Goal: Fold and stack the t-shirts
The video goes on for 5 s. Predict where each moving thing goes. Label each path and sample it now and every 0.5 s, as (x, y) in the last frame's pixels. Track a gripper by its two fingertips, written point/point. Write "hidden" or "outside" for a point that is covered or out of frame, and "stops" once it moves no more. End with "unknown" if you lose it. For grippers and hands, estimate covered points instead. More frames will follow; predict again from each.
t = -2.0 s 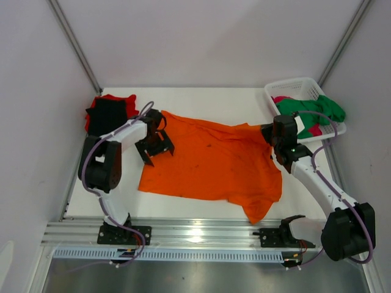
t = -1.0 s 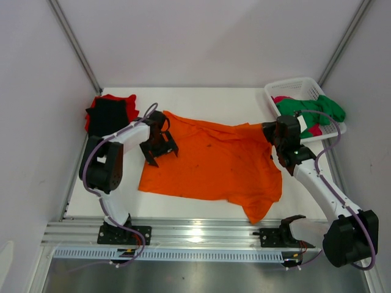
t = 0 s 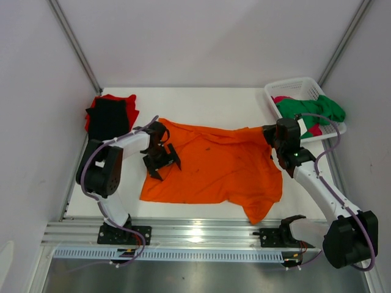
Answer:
robot's left gripper: (163, 180)/(180, 170) (161, 179)/(178, 170) (161, 142)/(179, 134) (164, 124)/(177, 111) (166, 136)/(174, 120) (166, 134)/(170, 117) (168, 131)/(171, 115) (169, 136)/(172, 122) (170, 128)/(170, 128) (168, 124)/(168, 124) (159, 110)/(159, 110)
robot's right gripper: (265, 127)/(265, 127) (266, 126)/(266, 126) (264, 129)/(264, 129) (264, 129)/(264, 129) (264, 129)/(264, 129) (268, 131)/(268, 131) (274, 130)/(274, 130) (274, 129)/(274, 129) (273, 128)/(273, 128) (274, 127)/(274, 127) (281, 123)/(281, 123)

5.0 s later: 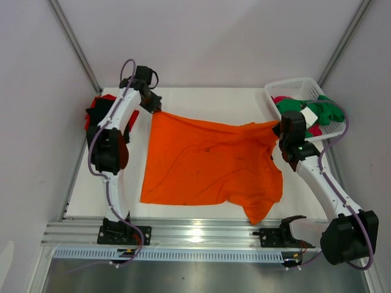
orange t-shirt: (212, 164) (208, 159) (207, 161) (210, 167) (210, 168) (210, 170) (211, 173) stops
robot's left gripper: (159, 110)/(159, 110) (135, 112)/(135, 112) (137, 115)/(137, 115) (139, 130)/(139, 130) (139, 130)/(139, 130) (144, 148)/(144, 148) (143, 152)/(143, 152) (143, 152)/(145, 151) (140, 160)/(154, 148) (143, 157)/(156, 145) (150, 154)/(163, 142)
robot's right gripper: (281, 123)/(281, 123) (286, 120)/(286, 120) (285, 120)/(285, 120) (282, 124)/(282, 124) (281, 127)/(281, 127) (275, 130)/(275, 130) (267, 145)/(267, 145) (266, 146)/(266, 146) (265, 142)/(267, 144) (261, 140)/(264, 142) (253, 141)/(255, 143)

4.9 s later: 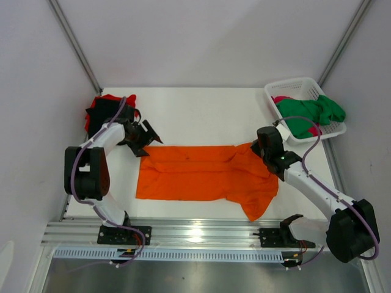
robot's left gripper: (150, 154)/(162, 143) (149, 152)/(162, 141) (150, 160)/(164, 150) (152, 172)/(166, 162) (154, 171)/(167, 161) (154, 169)/(168, 159) (154, 161)/(168, 151) (156, 160)/(170, 149) (157, 149)/(171, 138) stops
robot's right gripper: (254, 142)/(256, 144) (254, 141)/(257, 142) (259, 147)/(261, 149) (256, 148)/(258, 150) (245, 150)/(247, 151) (237, 146)/(239, 148) (243, 148)/(245, 149) (245, 157)/(247, 159) (240, 154)/(242, 155) (244, 161)/(245, 162) (243, 157)/(245, 159)

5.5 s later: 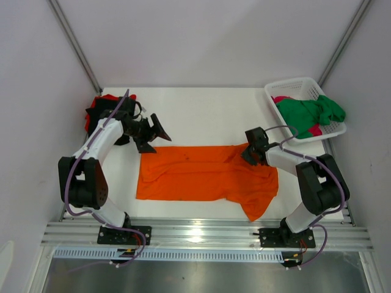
robot's left gripper: (157, 151)/(171, 140) (157, 151)/(170, 140) (158, 152)/(171, 140) (156, 160)/(170, 149) (157, 161)/(171, 150) (164, 160)/(179, 149) (169, 165)/(183, 155) (169, 165)/(183, 155) (164, 171)/(180, 162) (163, 174)/(179, 166) (164, 175)/(179, 167)
robot's right gripper: (243, 156)/(245, 158) (243, 157)/(243, 157) (247, 158)/(248, 159) (255, 176)/(257, 178) (260, 186)/(264, 188) (241, 171)/(244, 173) (232, 159)/(235, 161) (234, 158)/(237, 159) (235, 157)/(238, 159) (236, 157)/(238, 159) (239, 156)/(242, 158)

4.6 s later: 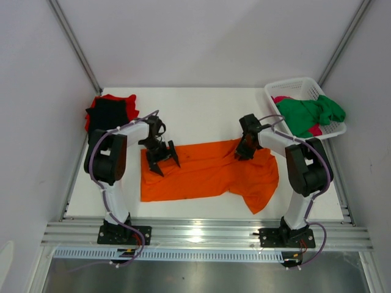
orange t-shirt: (214, 171) (217, 169) (221, 168) stops
robot's left gripper: (164, 175)/(180, 167) (164, 175)/(179, 167) (149, 159)/(163, 150) (153, 155)/(166, 145) (159, 162)/(174, 155) (159, 164)/(175, 157) (158, 163)/(174, 157) (153, 161)/(170, 156) (167, 174)/(186, 170) (172, 179)/(191, 173) (173, 181)/(192, 175)
robot's right gripper: (237, 158)/(239, 159) (240, 156)/(242, 158) (245, 155)/(247, 156) stops

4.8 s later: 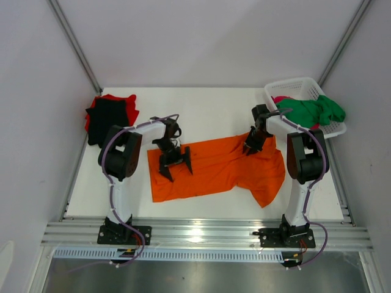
robot's left gripper: (174, 181)/(192, 174) (169, 182)/(188, 176) (158, 179)/(176, 172) (157, 160)/(175, 155) (156, 157)/(175, 152) (156, 151)/(174, 144) (156, 153)/(174, 146) (156, 156)/(173, 149) (141, 158)/(159, 152) (141, 157)/(159, 150) (144, 152)/(161, 144)

